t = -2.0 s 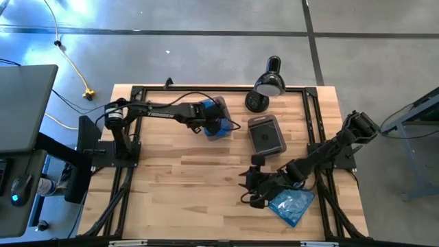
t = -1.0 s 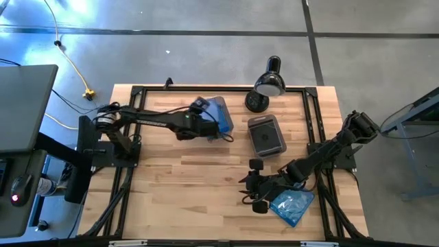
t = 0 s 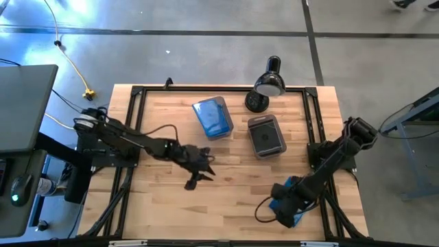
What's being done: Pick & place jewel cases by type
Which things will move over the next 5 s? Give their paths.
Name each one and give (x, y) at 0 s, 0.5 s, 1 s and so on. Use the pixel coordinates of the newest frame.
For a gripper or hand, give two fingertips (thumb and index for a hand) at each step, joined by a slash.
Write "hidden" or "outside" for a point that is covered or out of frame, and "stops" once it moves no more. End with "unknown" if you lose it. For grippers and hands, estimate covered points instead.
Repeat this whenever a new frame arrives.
blue plastic-wrapped jewel case: (291, 202) (292, 201) (283, 197) (266, 191) (250, 186) (250, 187) (250, 187) (246, 191) (236, 198) (237, 201) (239, 203)
robot's left gripper: (215, 174)/(213, 179) (216, 176)/(214, 181) (217, 170)/(216, 175) (217, 167)/(217, 172) (217, 175)/(217, 179) (232, 179)/(234, 182) (234, 180)/(237, 183) (233, 182)/(235, 184) (230, 185)/(233, 187) (229, 188)/(231, 190) (230, 191)/(232, 193)
robot's right gripper: (285, 209)/(287, 202) (291, 209)/(294, 204) (282, 203)/(285, 197) (233, 182)/(234, 176) (261, 189)/(261, 181) (273, 191)/(273, 184) (266, 190)/(265, 183) (263, 194)/(263, 187) (252, 215)/(250, 208) (253, 212)/(252, 205) (254, 211)/(255, 205)

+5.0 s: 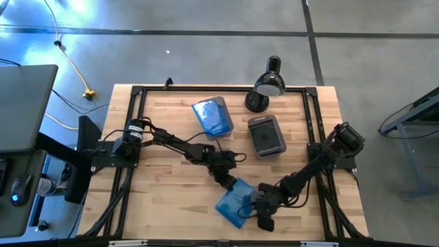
blue plastic-wrapped jewel case: (239, 203) (239, 205) (239, 207) (236, 208) (237, 209) (235, 210) (233, 211) (230, 212) (231, 212) (232, 210) (233, 208)
robot's left gripper: (230, 191)/(232, 193) (229, 194)/(231, 196) (228, 196)/(230, 198) (217, 202)/(220, 205) (221, 206)/(224, 208) (224, 207)/(227, 209) (217, 204)/(220, 206) (218, 202)/(221, 204) (218, 202)/(222, 204) (223, 195)/(226, 198) (224, 195)/(226, 198)
robot's right gripper: (254, 211)/(255, 205) (254, 211)/(255, 204) (254, 212)/(254, 204) (253, 211)/(254, 203) (252, 212)/(253, 204) (249, 213)/(249, 205) (246, 220)/(245, 211) (244, 219)/(243, 210) (243, 217)/(243, 209) (247, 217)/(247, 209) (247, 215)/(247, 207)

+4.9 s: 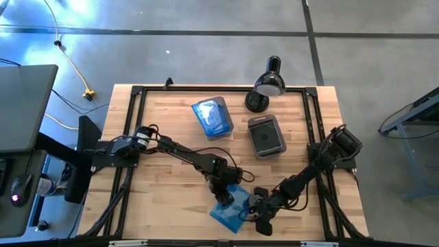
blue plastic-wrapped jewel case: (233, 209) (236, 205) (238, 202) (241, 199) (239, 197) (237, 196) (229, 167) (219, 130) (212, 119) stops
robot's left gripper: (224, 195)/(226, 198) (227, 197)/(229, 200) (228, 197)/(230, 201) (247, 199)/(248, 203) (245, 194)/(246, 197) (241, 191)/(241, 193) (244, 182)/(244, 182) (223, 138)/(222, 139) (209, 110)/(208, 111) (214, 109)/(214, 110) (221, 110)/(219, 113)
robot's right gripper: (247, 215)/(247, 207) (251, 218)/(250, 211) (250, 216)/(250, 208) (249, 210)/(249, 202) (248, 212)/(248, 205) (248, 215)/(248, 207) (262, 222)/(259, 213) (267, 216)/(266, 207) (259, 209)/(259, 201) (257, 205)/(257, 197) (257, 205)/(257, 197)

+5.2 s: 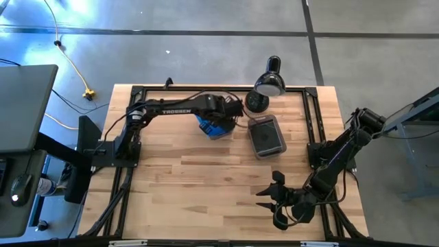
robot's left gripper: (223, 112)/(219, 117) (214, 115)/(209, 121) (197, 128)/(197, 136) (177, 111)/(179, 119) (173, 131)/(176, 137) (162, 122)/(165, 127) (162, 123)/(165, 129) (172, 144)/(172, 151) stops
robot's right gripper: (257, 205)/(257, 197) (257, 205)/(257, 197) (259, 211)/(258, 203) (276, 195)/(275, 187) (285, 177)/(282, 170) (283, 169)/(280, 162) (280, 164)/(277, 156) (277, 158)/(275, 151) stops

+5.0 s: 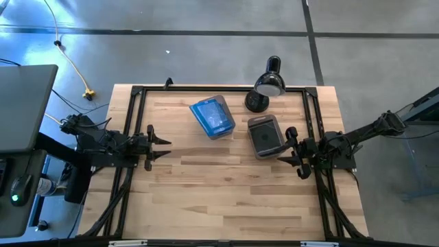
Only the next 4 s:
human hand: outside outside outside outside outside outside (2, 215)/(10, 209) (10, 184)/(24, 181) (13, 183)/(26, 181)

